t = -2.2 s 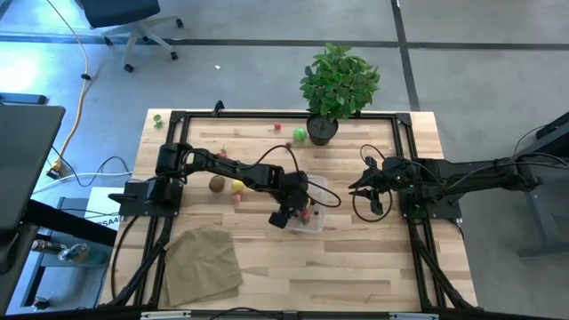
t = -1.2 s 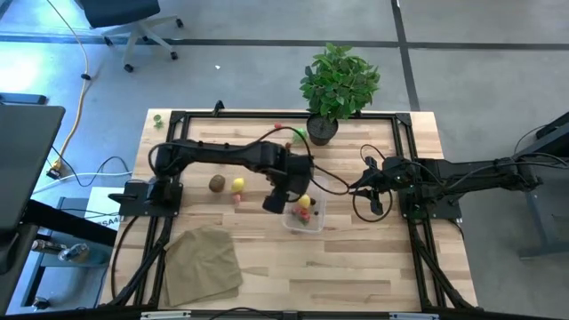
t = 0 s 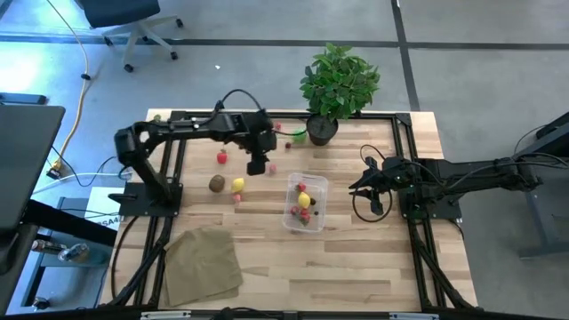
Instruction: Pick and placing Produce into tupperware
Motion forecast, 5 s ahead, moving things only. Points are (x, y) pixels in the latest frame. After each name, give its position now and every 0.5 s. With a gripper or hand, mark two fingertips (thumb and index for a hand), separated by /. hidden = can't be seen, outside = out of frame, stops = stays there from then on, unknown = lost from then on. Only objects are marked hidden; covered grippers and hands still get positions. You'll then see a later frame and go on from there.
robot's left gripper: (268, 152)/(268, 160) (268, 150)/(268, 159) (273, 155)/(272, 163) (274, 163)/(272, 170) (275, 167)/(274, 174) (275, 166)/(274, 173) (275, 167)/(274, 171) (277, 164)/(276, 168) (286, 159)/(286, 163) (308, 177)/(306, 182) (310, 198)/(308, 202)

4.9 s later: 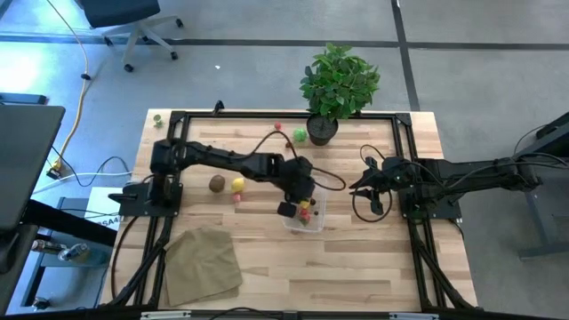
robot's left gripper: (310, 196)/(308, 200) (310, 197)/(309, 201) (311, 195)/(308, 203) (310, 198)/(307, 206) (302, 181)/(300, 190) (287, 151)/(287, 160) (278, 125)/(278, 133) (278, 121)/(278, 129) stops

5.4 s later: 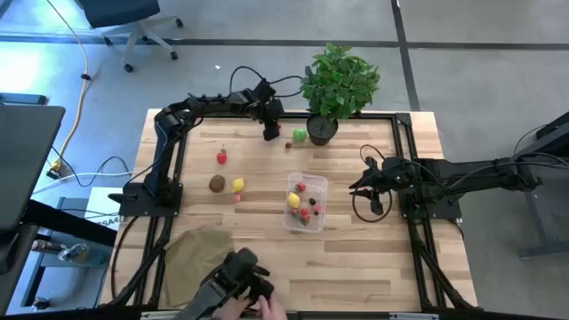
red raspberry: (277, 126) hidden (277, 126) hidden hidden hidden hidden hidden (293, 151) stops
potted green plant: (338, 92) (338, 92) (338, 92) (338, 92) (338, 92) (338, 92) (338, 92) (339, 92) (344, 101) (328, 98) (315, 94)
robot's left gripper: (278, 121)/(280, 128) (277, 123)/(279, 129) (276, 124)/(277, 130) (277, 123)/(279, 129) (278, 124)/(279, 128) (278, 125)/(279, 129) (282, 125)/(283, 128) (282, 120)/(282, 125) (297, 149)/(295, 155) (295, 151)/(295, 156) (292, 151)/(292, 156)

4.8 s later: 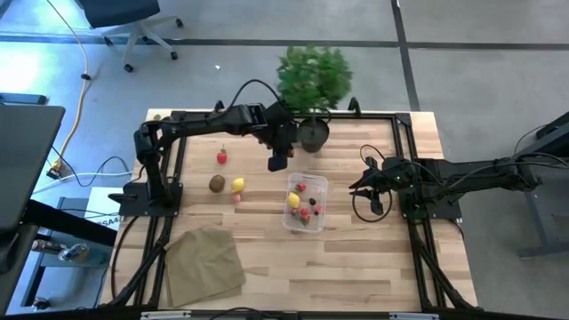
red raspberry: (291, 154) (291, 155) (291, 155) (290, 165) (293, 180) hidden hidden hidden hidden (302, 197) (302, 197)
robot's left gripper: (292, 151)/(292, 156) (292, 151)/(292, 156) (292, 153)/(292, 158) (289, 158)/(288, 164) (301, 185)/(300, 191) (307, 199)/(306, 205) (308, 199)/(306, 206) (308, 198)/(306, 207) (310, 196)/(308, 206) (303, 169)/(301, 179) (286, 145)/(285, 156)

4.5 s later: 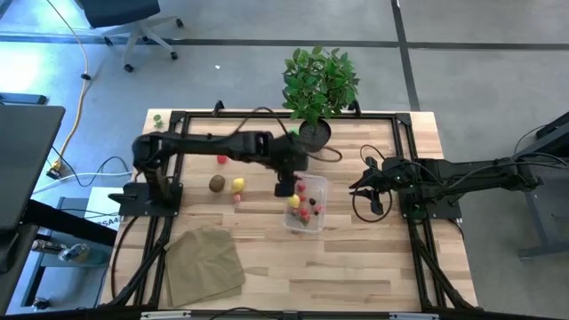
green toy cabbage: (295, 134) (295, 134) (295, 134) (295, 134) (295, 134) (295, 134) (295, 134) (295, 134) (294, 135) (292, 141) (290, 150)
dark red grape: hidden hidden hidden (288, 145) (288, 145) (288, 145) (288, 145) (288, 145) (287, 146) (285, 152) (285, 161)
hand on the left: outside outside outside outside (252, 300)/(248, 289) (258, 290)/(253, 279) (260, 286)/(255, 276) (264, 291)/(255, 281) (265, 297)/(256, 287) (261, 304)/(252, 293) (254, 313)/(245, 301)
hand on the right: outside outside outside outside (258, 293)/(271, 288) (267, 280)/(279, 278) (271, 276)/(283, 275) (276, 278)/(287, 277) (279, 283)/(290, 282) (276, 291)/(288, 291) (270, 302)/(282, 302)
robot's left gripper: (303, 169)/(301, 179) (286, 145)/(285, 156) (266, 120)/(268, 129) (280, 117)/(281, 125) (290, 110)/(292, 116) (289, 111)/(292, 116) (292, 108)/(292, 108) (297, 123)/(297, 123) (299, 127)/(299, 127) (295, 136)/(295, 136) (286, 146)/(286, 146)

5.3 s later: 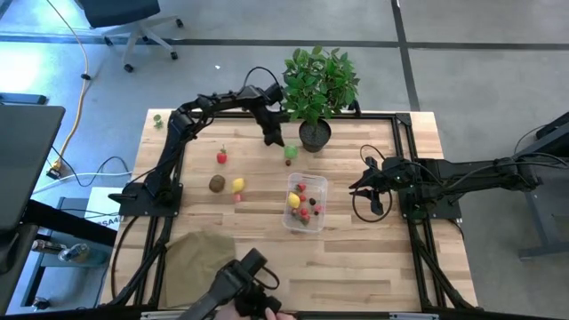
green toy cabbage: (291, 152) (291, 152) (291, 152) (285, 164) (281, 170) stops
dark red grape: (288, 163) (288, 163) (288, 163) (284, 184) (284, 194) stops
hand on the right: (268, 309)/(279, 309) (275, 304)/(285, 306) (281, 309)/(292, 311) outside outside outside outside outside outside outside outside
robot's left gripper: (283, 147)/(283, 147) (288, 138)/(288, 138) (293, 142)/(293, 142) (291, 155)/(291, 155) (284, 158)/(284, 158) (276, 150)/(276, 150) (259, 152)/(259, 152) (252, 162)/(252, 162) (266, 169)/(266, 169) (274, 164)/(274, 164) (274, 157)/(271, 166)

